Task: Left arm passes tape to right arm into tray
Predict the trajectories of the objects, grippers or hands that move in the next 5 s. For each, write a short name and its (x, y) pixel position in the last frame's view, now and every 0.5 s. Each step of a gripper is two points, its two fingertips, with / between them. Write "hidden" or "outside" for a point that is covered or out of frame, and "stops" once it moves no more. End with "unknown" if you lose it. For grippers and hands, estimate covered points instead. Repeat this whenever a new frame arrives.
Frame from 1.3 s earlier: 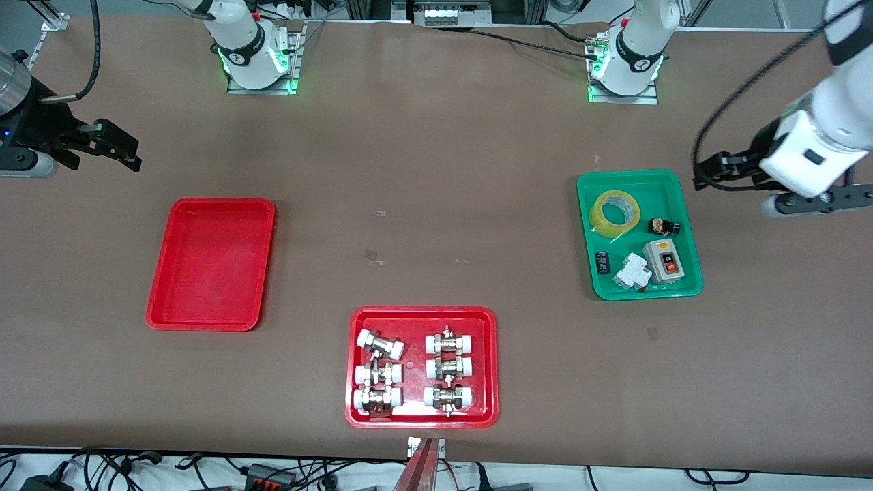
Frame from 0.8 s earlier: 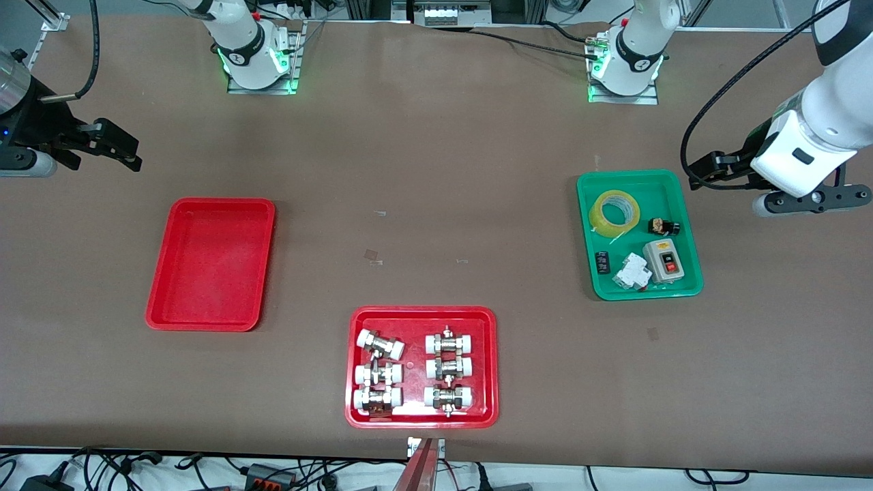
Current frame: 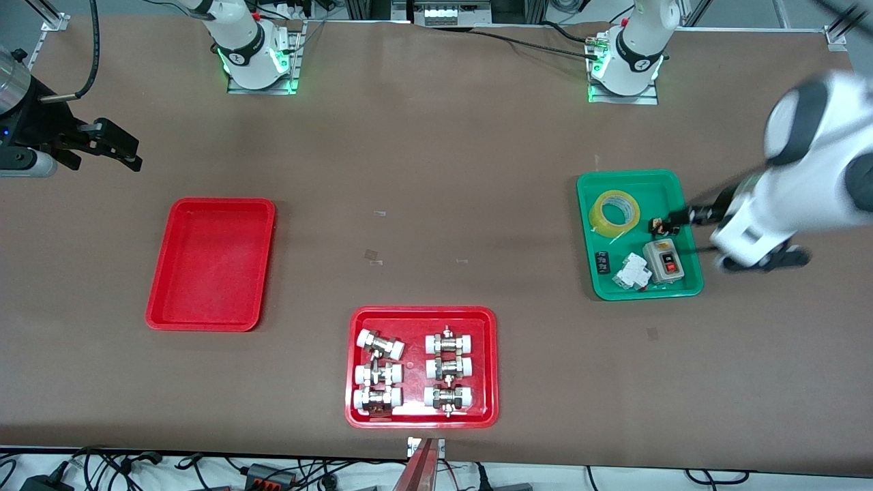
yellow tape roll: (614, 213) (614, 213) (614, 213) (614, 213) (613, 213) (598, 215) (583, 217) (541, 223) (446, 235) (392, 236) (388, 246)
robot's left gripper: (676, 219)/(724, 214) (636, 238)/(675, 235) (624, 220)/(660, 219) (619, 217)/(655, 217) (629, 216)/(645, 215) (650, 218)/(659, 218) (654, 209)/(664, 209) (557, 219)/(566, 220) (457, 226)/(465, 224) (404, 222)/(411, 217) (400, 230)/(406, 225)
robot's right gripper: (80, 165)/(136, 166) (81, 165)/(137, 166) (81, 165)/(137, 166) (81, 165)/(137, 166) (81, 165)/(137, 166) (81, 165)/(137, 166) (81, 165)/(137, 166) (98, 174)/(152, 175) (136, 172)/(184, 170) (224, 199)/(256, 189) (314, 244)/(342, 230)

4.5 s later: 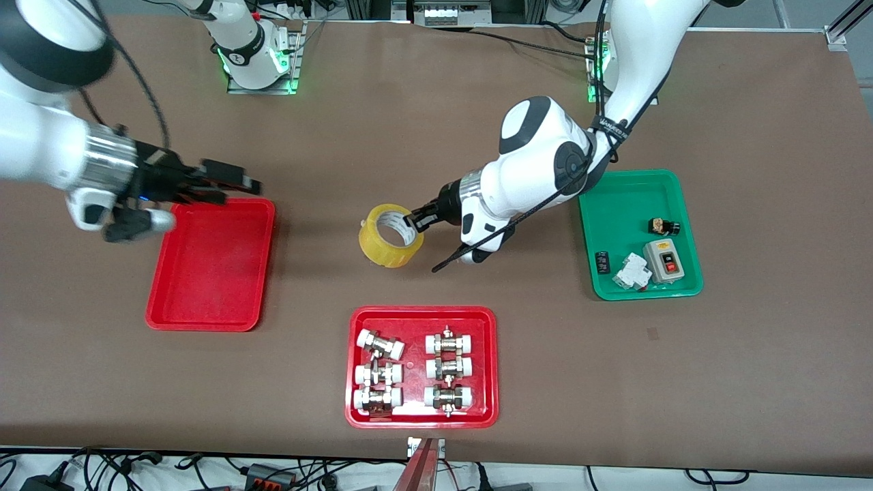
yellow tape roll: (391, 236) (387, 247) (386, 253) (385, 260) (385, 267) (344, 274) (280, 281) (254, 267) (227, 254) (213, 265) (210, 267)
robot's left gripper: (404, 221)/(410, 217) (400, 230)/(406, 225) (398, 237)/(404, 232) (397, 239)/(402, 234) (398, 245)/(407, 237) (488, 242)/(524, 229) (610, 230)/(653, 214) (700, 200)/(755, 197) (679, 184)/(734, 180) (731, 195)/(787, 186) (709, 176)/(764, 170)
robot's right gripper: (227, 201)/(259, 190) (315, 245)/(343, 231) (345, 265)/(373, 253) (359, 266)/(379, 256) (361, 267)/(378, 258) (350, 274)/(366, 267) (256, 279)/(267, 270) (219, 265)/(226, 256) (207, 255)/(214, 246) (184, 276)/(205, 256) (140, 283)/(176, 263)

